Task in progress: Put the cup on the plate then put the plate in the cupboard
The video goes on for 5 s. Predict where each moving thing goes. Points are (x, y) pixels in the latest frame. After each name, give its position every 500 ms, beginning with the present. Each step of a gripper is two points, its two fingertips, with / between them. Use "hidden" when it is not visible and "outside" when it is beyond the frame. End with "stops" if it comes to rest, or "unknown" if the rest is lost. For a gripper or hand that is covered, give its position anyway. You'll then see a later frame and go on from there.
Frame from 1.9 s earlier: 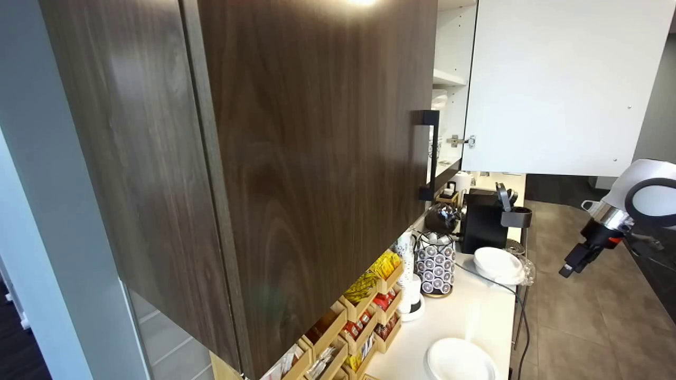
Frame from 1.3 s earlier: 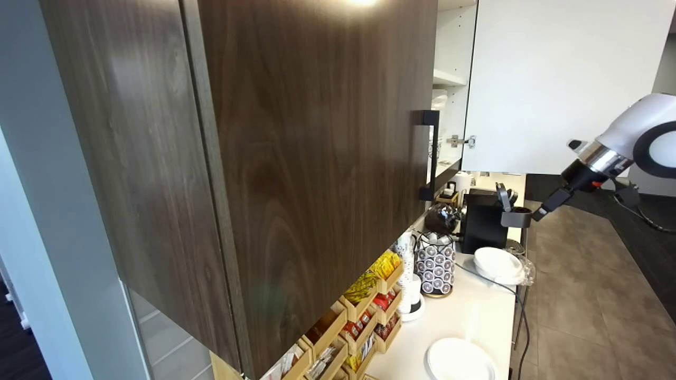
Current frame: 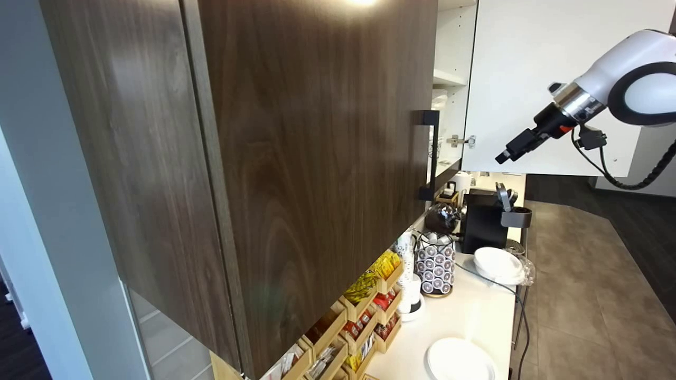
patterned paper cup: hidden hidden hidden hidden (427, 150) (431, 149) (436, 151) (442, 153) (449, 148) (470, 156) (494, 177)
gripper: (511, 159)/(498, 162) (491, 140)/(476, 137) (481, 139)/(460, 134) (473, 138)/(451, 131) (467, 140)/(445, 132) (464, 142)/(441, 134) (461, 151)/(446, 147) (457, 146)/(455, 146) (460, 139)/(458, 139) (488, 140)/(487, 139) (513, 171)/(512, 171)

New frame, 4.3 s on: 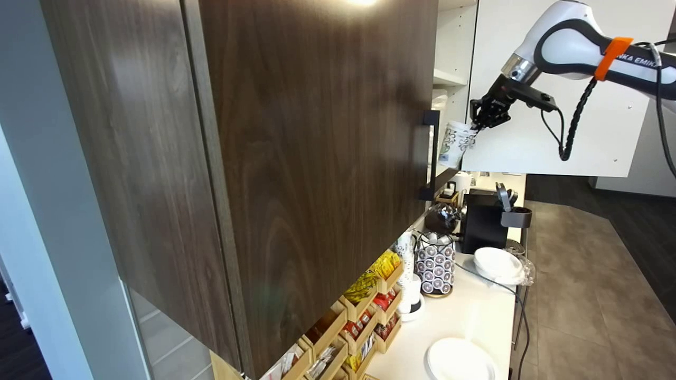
patterned paper cup: (455, 145) (488, 168) (499, 186) (503, 193) (497, 218) (487, 258) (481, 285) (476, 312) (472, 332) (472, 342) (464, 344)
gripper: (472, 135)/(471, 135) (504, 154)/(503, 154) (515, 177)/(514, 177) (515, 177)/(514, 176) (512, 199)/(510, 199) (491, 247)/(490, 247) (481, 283)/(480, 283) (477, 312)/(477, 312) (477, 314)/(476, 314) (476, 328)/(475, 328) (466, 330)/(466, 330)

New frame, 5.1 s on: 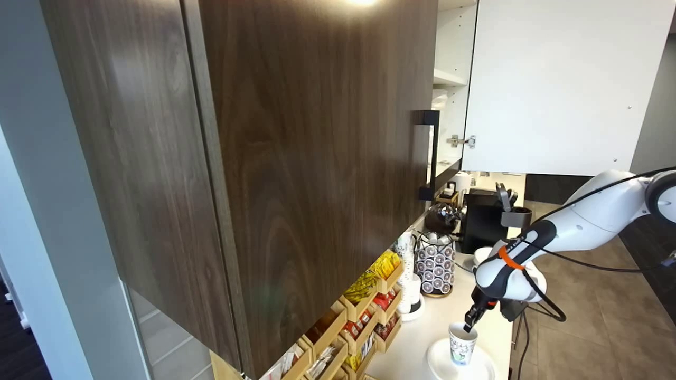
gripper: (467, 330)/(466, 331) (471, 335)/(470, 336) (471, 337)/(471, 337) (472, 329)/(466, 335) (476, 318)/(466, 327) (485, 311)/(474, 316) (497, 333)/(485, 333) (492, 349)/(481, 344) (491, 353)/(478, 347) stops

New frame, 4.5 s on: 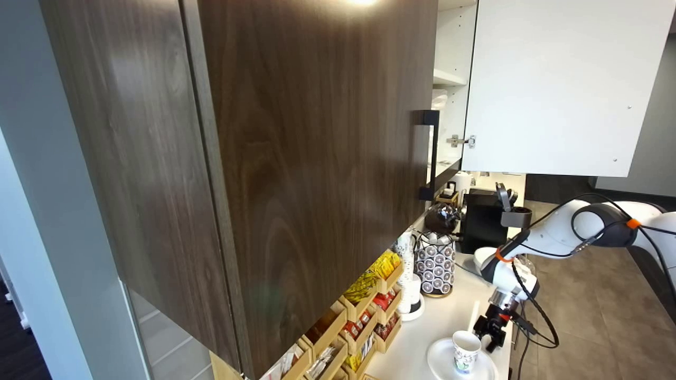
patterned paper cup: (466, 353) (466, 353) (466, 353) (465, 352) (465, 352) (463, 351) (461, 350) (456, 348) (456, 341) (459, 331) (464, 314)
white paper plate: (462, 363) (462, 363) (462, 363) (462, 364) (462, 364) (461, 364) (459, 363) (455, 360) (453, 354) (456, 345) (457, 328)
gripper: (488, 354)/(476, 346) (488, 355)/(477, 348) (488, 357)/(478, 351) (488, 359)/(481, 356) (486, 360)/(484, 359) (485, 359)/(484, 358) (483, 356)/(482, 356) (480, 354)/(479, 353) (478, 349)/(477, 349) (478, 342)/(478, 342) (480, 325)/(480, 324)

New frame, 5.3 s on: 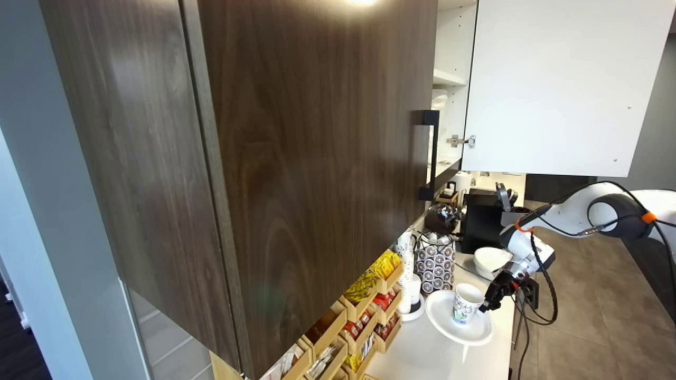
patterned paper cup: (466, 303) (470, 296) (472, 287) (476, 265) (478, 252) (479, 246) (481, 239) (485, 224) (487, 215) (486, 209) (485, 199)
white paper plate: (458, 318) (462, 311) (463, 301) (468, 280) (471, 267) (472, 261) (474, 254) (479, 240) (480, 231) (480, 225) (480, 216)
gripper: (482, 314)/(482, 313) (487, 305)/(487, 304) (486, 300)/(486, 299) (490, 276)/(490, 275) (494, 264)/(494, 263) (496, 262)/(495, 261) (497, 252)/(496, 251) (504, 235)/(503, 234) (503, 235)/(503, 234) (503, 228)/(502, 227) (502, 215)/(502, 214)

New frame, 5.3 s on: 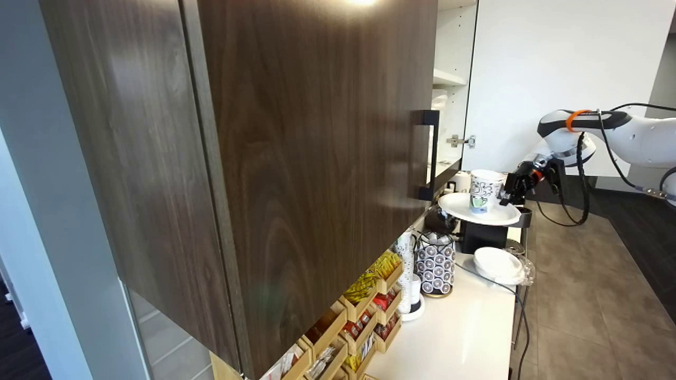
patterned paper cup: (485, 191) (485, 185) (485, 179) (481, 166) (478, 155) (475, 153) (472, 150) (466, 147) (454, 148) (441, 149) (433, 151)
white paper plate: (480, 209) (479, 203) (478, 197) (476, 184) (473, 173) (470, 171) (467, 168) (460, 165) (449, 165) (437, 166) (430, 167)
gripper: (503, 208)/(503, 207) (504, 200)/(504, 199) (503, 197)/(503, 196) (500, 184)/(500, 183) (496, 175)/(496, 174) (493, 172)/(493, 171) (492, 170)/(492, 169) (488, 166)/(488, 165) (478, 167)/(478, 166) (466, 167)/(466, 166) (457, 168)/(457, 167)

